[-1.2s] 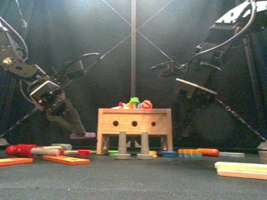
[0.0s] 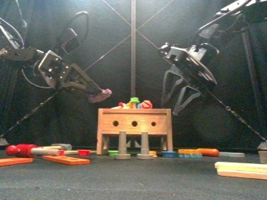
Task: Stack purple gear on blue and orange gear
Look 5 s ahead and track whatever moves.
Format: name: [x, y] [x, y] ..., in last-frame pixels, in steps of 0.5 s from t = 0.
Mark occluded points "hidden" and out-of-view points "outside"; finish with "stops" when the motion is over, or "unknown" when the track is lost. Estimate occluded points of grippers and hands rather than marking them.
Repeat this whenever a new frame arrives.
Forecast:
purple gear: [100, 96] [118, 97] [132, 95] [137, 95] [139, 100] [158, 108] [177, 116] [187, 126] [185, 137] [184, 139] [185, 140]
robot's left gripper: [88, 87] [107, 87] [121, 88] [125, 85] [125, 88] [122, 89] [106, 80] [92, 80] [89, 85] [88, 87] [87, 88]
robot's right gripper: [175, 99] [154, 88] [149, 86] [146, 86] [147, 89] [154, 93] [185, 97] [196, 112] [192, 124] [191, 127] [191, 128]

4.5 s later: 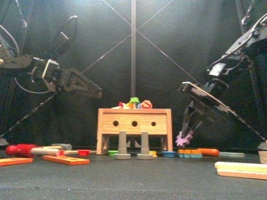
purple gear: [184, 139] [185, 140] [186, 141] [183, 145] [176, 152] [175, 156] stops
robot's left gripper: [88, 87] [87, 88] [87, 88] [87, 88] [87, 88] [87, 88] [87, 90] [85, 92] [85, 94] stops
robot's right gripper: [191, 127] [191, 128] [192, 128] [194, 129] [197, 131] [181, 124] [180, 130] [174, 140] [173, 142] [171, 140] [173, 134]

